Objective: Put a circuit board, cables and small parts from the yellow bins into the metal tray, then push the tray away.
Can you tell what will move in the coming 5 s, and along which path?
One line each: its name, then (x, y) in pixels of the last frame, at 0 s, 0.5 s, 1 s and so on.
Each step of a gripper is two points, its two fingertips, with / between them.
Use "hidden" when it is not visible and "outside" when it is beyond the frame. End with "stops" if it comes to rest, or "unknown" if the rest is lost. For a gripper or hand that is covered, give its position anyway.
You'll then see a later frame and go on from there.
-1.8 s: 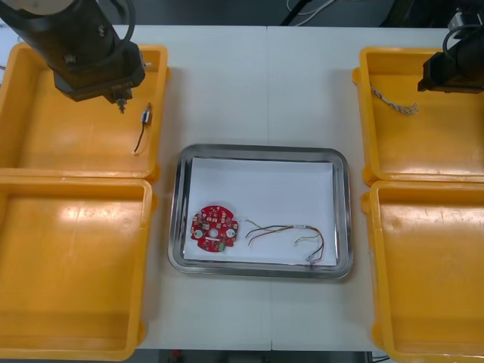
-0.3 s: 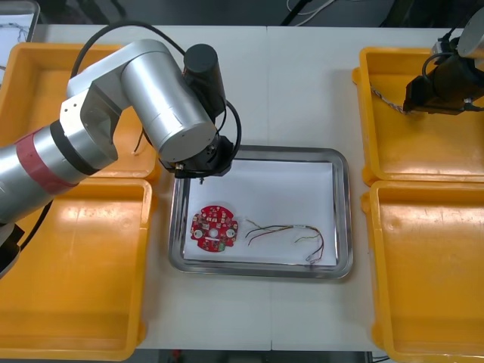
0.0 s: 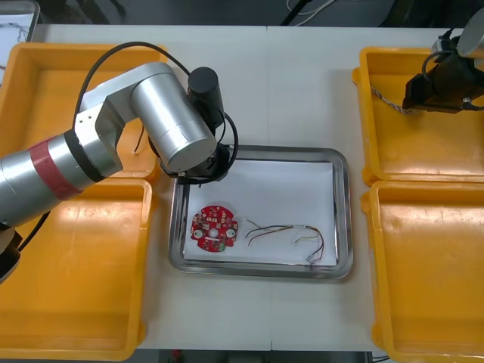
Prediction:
small blue solenoid with wire: (206, 164) (206, 172) stops
twisted grey-white cable: (393, 104) (394, 104) (395, 103) (396, 107) (414, 109) (433, 118) (436, 129) (433, 135) stops
left gripper: (197, 171)/(209, 169) (197, 177)/(209, 176) (196, 179)/(210, 179) (190, 177)/(216, 177) (176, 163)/(206, 159) (145, 143)/(177, 142) (119, 120)/(150, 120) (109, 105)/(139, 106) (106, 108)/(134, 109) (109, 113)/(136, 113) (116, 119)/(141, 118)
right gripper: (404, 108)/(427, 111) (402, 110)/(420, 113) (405, 111)/(413, 116) (410, 111)/(417, 115) (440, 107)/(446, 110) (463, 116)/(468, 119) (463, 126)/(476, 128) (457, 125)/(482, 124) (457, 123)/(482, 122) (453, 123)/(479, 122) (447, 124)/(472, 124)

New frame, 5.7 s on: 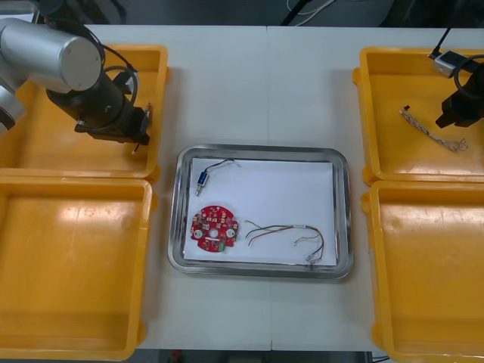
small blue solenoid with wire: (144, 123) (144, 123) (144, 123) (140, 123) (122, 121) (101, 119) (95, 118) stops
twisted grey-white cable: (433, 135) (433, 135) (433, 135) (433, 135) (433, 132) (433, 121) (442, 102) (439, 90) (407, 106) (370, 129) (345, 161)
left gripper: (126, 127)/(149, 125) (130, 125)/(151, 125) (134, 124)/(153, 125) (133, 122)/(148, 123) (118, 119)/(130, 120) (97, 116)/(111, 117) (85, 121)/(105, 124) (73, 128)/(97, 129) (65, 118)/(91, 118) (58, 106)/(85, 103) (71, 109)/(96, 107)
right gripper: (439, 126)/(463, 126) (432, 132)/(456, 134) (425, 139)/(448, 142) (423, 141)/(444, 145) (429, 139)/(442, 143) (437, 129)/(443, 133) (449, 107)/(455, 111) (450, 102)/(456, 107) (421, 120)/(427, 125) (385, 143)/(392, 147) (357, 171)/(364, 174)

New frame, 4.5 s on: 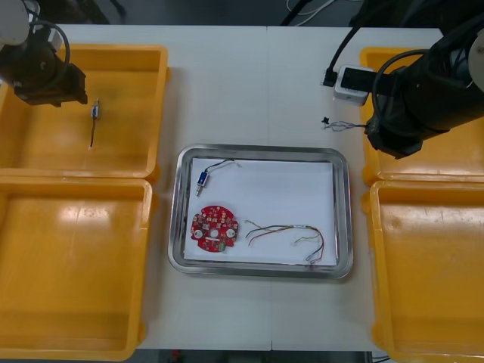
small blue solenoid with wire: (95, 118) (95, 118) (95, 118) (95, 118) (96, 116) (96, 116) (93, 107) (98, 98) (138, 94) (204, 123) (229, 159)
twisted grey-white cable: (370, 129) (345, 161) (320, 192) (304, 195) (294, 194) (291, 195) stops
left gripper: (58, 106)/(85, 103) (71, 109)/(96, 107) (84, 112)/(106, 111) (87, 113)/(106, 113) (91, 113)/(102, 113) (92, 113)/(101, 113) (89, 104)/(100, 104) (95, 94)/(106, 94) (133, 90)/(146, 88) (198, 120)/(211, 119) (223, 153)/(236, 153)
right gripper: (385, 143)/(392, 147) (357, 171)/(364, 174) (329, 199)/(336, 202) (309, 202)/(315, 205) (297, 202)/(303, 205) (291, 200)/(306, 207) (294, 189)/(314, 199) (304, 175)/(327, 189) (337, 158)/(361, 179) (389, 158)/(414, 174) (428, 174)/(456, 190)

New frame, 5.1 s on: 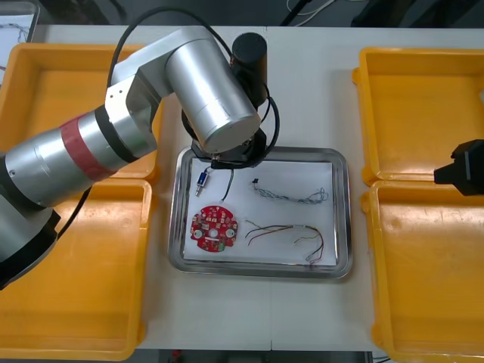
small blue solenoid with wire: (233, 166) (234, 189) stops
left gripper: (228, 160)/(240, 160) (230, 181)/(241, 181) (229, 182)/(242, 182) (229, 182)/(242, 182) (221, 178)/(238, 178) (203, 167)/(226, 166) (184, 156)/(214, 155) (144, 143)/(177, 140) (91, 134)/(126, 131) (55, 154)/(90, 151) (42, 176)/(72, 174)
right gripper: (435, 177)/(464, 194) (455, 203)/(482, 219) (464, 207)/(482, 223) (472, 211)/(482, 227) (469, 216)/(479, 232) (449, 223)/(467, 240) (429, 229)/(455, 248) (385, 233)/(415, 252) (327, 235)/(356, 253) (284, 244)/(310, 258) (271, 256)/(289, 272)

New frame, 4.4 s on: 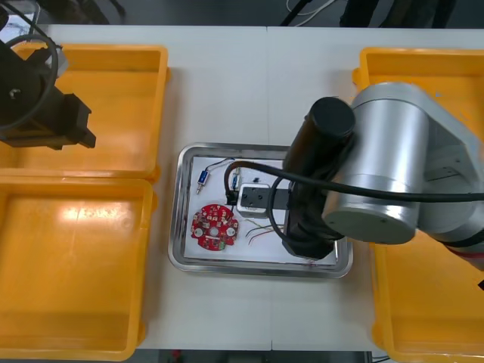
small blue solenoid with wire: (206, 175) (206, 175) (206, 175) (206, 175) (206, 175) (206, 175) (206, 172) (201, 168) (205, 157) (208, 142) (208, 125)
small blue solenoid with wire: (234, 186) (234, 186) (234, 186) (234, 186) (234, 186) (234, 186) (234, 183) (229, 179) (233, 167) hidden hidden
twisted grey-white cable: (291, 195) (291, 195) (291, 195) (291, 195) (291, 195) (291, 195) (291, 192) (285, 188) (288, 174) (290, 157) (289, 138)
metal tray lined with white paper: (260, 210) (260, 210) (260, 210) (260, 210) (260, 210) (260, 210) (260, 207) (255, 202) (259, 188) (262, 171) (262, 152)
round red circuit board: (214, 227) (214, 227) (214, 227) (214, 227) (214, 227) (214, 227) (214, 224) (209, 219) (214, 206) (217, 188) (217, 169)
multicoloured wire harness: (290, 234) (290, 234) (290, 234) (290, 234) (290, 234) (290, 234) (289, 231) (284, 227) (288, 213) (290, 194) (289, 175)
left gripper: (58, 149)/(93, 147) (44, 172)/(75, 169) (31, 194)/(58, 191) (27, 198)/(54, 195) stops
right gripper: (287, 242)/(315, 256) (273, 254)/(294, 269) (260, 265)/(273, 283) (250, 269)/(259, 287) (251, 266)/(258, 283) (252, 265)/(257, 277) (253, 264)/(257, 272) (252, 259)/(255, 266) (257, 243)/(260, 251) (260, 223)/(263, 231) (261, 202)/(264, 209)

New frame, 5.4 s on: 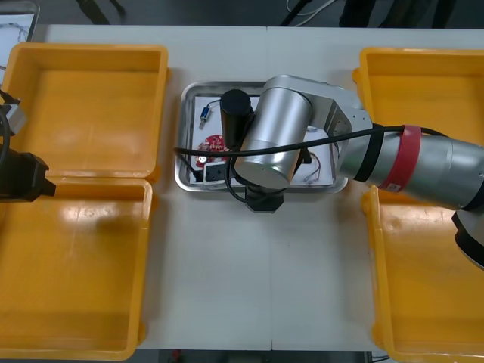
small blue solenoid with wire: (208, 111) (209, 92) (216, 74) (215, 71) (213, 72) stops
twisted grey-white cable: (288, 123) (289, 102) (293, 89) (291, 86) (289, 85) (287, 84) hidden (287, 84) stops
metal tray lined with white paper: (262, 137) (263, 115) (266, 100) (266, 96) stops
round red circuit board: (216, 154) (218, 133) (223, 116) (223, 113) stops
multicoloured wire harness: (287, 159) (288, 137) (290, 122) (290, 119) stops
right gripper: (261, 185)/(264, 192) (263, 162)/(266, 169) (265, 145)/(268, 151) (266, 142)/(271, 151) (266, 142)/(274, 154) (266, 142)/(277, 157) (264, 168)/(278, 182) (261, 178)/(281, 192) (297, 172)/(320, 189) (364, 170)/(388, 187) (404, 171)/(428, 188)

